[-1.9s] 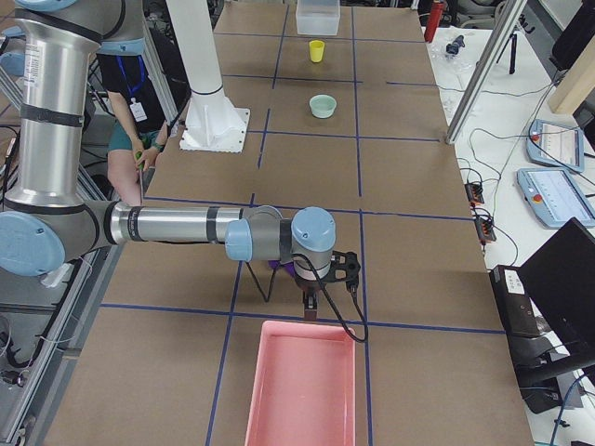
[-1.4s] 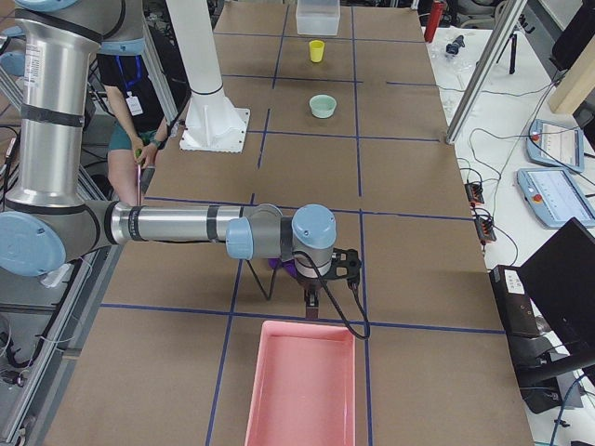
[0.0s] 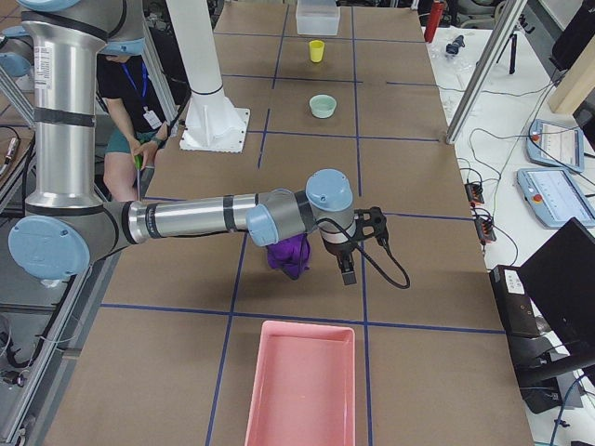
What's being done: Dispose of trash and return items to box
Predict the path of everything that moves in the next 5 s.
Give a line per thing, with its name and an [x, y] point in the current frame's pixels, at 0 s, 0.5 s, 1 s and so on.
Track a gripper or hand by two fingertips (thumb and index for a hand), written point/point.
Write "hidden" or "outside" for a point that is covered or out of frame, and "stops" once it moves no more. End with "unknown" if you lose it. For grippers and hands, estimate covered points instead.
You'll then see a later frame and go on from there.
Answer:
yellow cup: [316, 51] [316, 51] [316, 51] [316, 50] [316, 48] [316, 32] [315, 15] [315, 2] [314, 5] [312, 11] [311, 15]
robot's left gripper: [351, 1]/[340, 8] [336, 27]/[330, 34] [324, 42]/[322, 46] [321, 46]/[321, 47] [319, 43]/[319, 43] [321, 17]/[321, 17] outside outside [316, 6]/[316, 6] [313, 13]/[313, 13] [316, 12]/[311, 15]
robot's right gripper: [343, 251]/[350, 281] [345, 245]/[355, 274] stops

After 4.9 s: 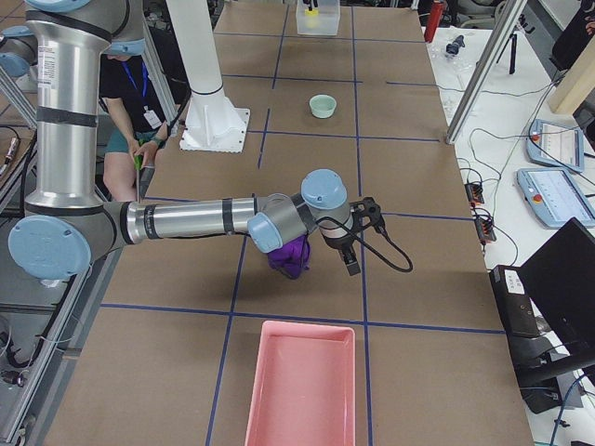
purple cloth: [289, 253] [289, 253] [289, 253] [291, 254] [299, 259] [306, 264] [312, 290] [316, 332] [307, 372] [300, 387] [300, 387]
hand on the right: [136, 155]/[141, 168] [137, 161]/[140, 173] [138, 166]/[139, 177] [139, 170]/[138, 180] outside outside outside [145, 171]/[146, 179] stops
robot's left gripper: [316, 12]/[311, 15] [322, 8]/[315, 13] [335, 1]/[325, 8] [338, 0]/[328, 7] outside/[330, 6] outside/[330, 6] outside/[330, 6] outside/[330, 6] outside/[334, 6] [346, 6]/[340, 13] [336, 40]/[334, 46]
robot's right gripper: [343, 242]/[354, 270] [344, 234]/[356, 261] [333, 212]/[342, 237] [298, 232]/[306, 254] [292, 249]/[295, 257] [303, 253]/[303, 254] [321, 260]/[322, 261] [321, 320]/[323, 322] [302, 339]/[312, 365] [320, 317]/[327, 354] [321, 311]/[328, 348]

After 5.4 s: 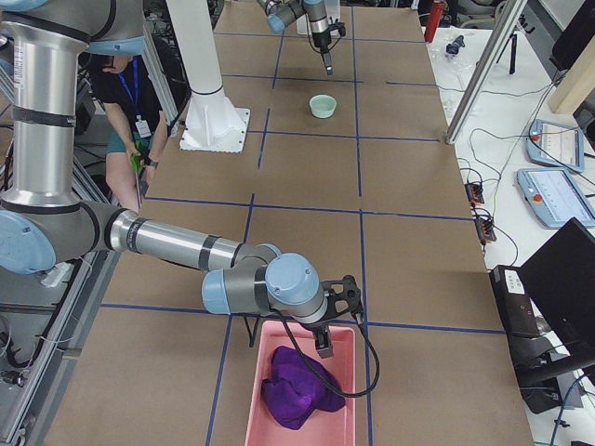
pale green bowl: [323, 106] [324, 99] [326, 92] [328, 85] hidden hidden hidden hidden [317, 2] [316, 5] [317, 8]
hand on the right: [144, 175]/[147, 183] [144, 174]/[147, 183] [143, 173]/[147, 182] [143, 173]/[147, 182] [143, 172]/[147, 181] [142, 171]/[147, 181] [142, 171]/[147, 180] [144, 167]/[148, 176] [147, 161]/[150, 168] stops
robot's left gripper: [327, 75]/[330, 82] [321, 96]/[325, 102] [319, 101]/[320, 102] [331, 74]/[331, 74] [355, 21]/[355, 21] outside outside outside outside outside outside

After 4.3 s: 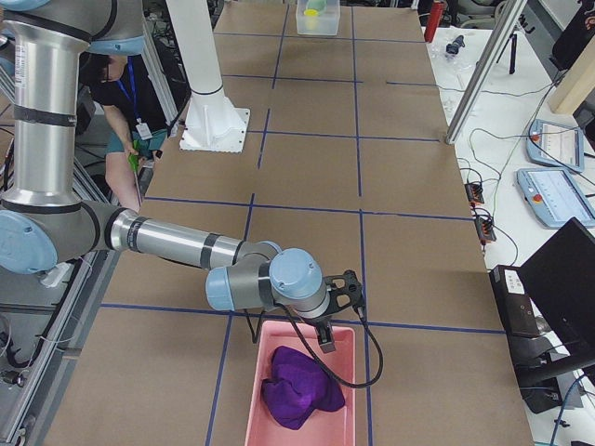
hand on the right: [148, 158]/[152, 165] [146, 160]/[148, 167] [145, 162]/[144, 168] [144, 164]/[144, 171] [145, 167]/[148, 177] [145, 170]/[148, 180] [144, 174]/[148, 183] stops
robot's right gripper: [322, 307]/[331, 342] [323, 305]/[332, 340] [330, 292]/[337, 326] [330, 288]/[337, 322] [313, 299]/[318, 333] [306, 293]/[311, 325] [305, 290]/[310, 322] [300, 288]/[301, 321] stops

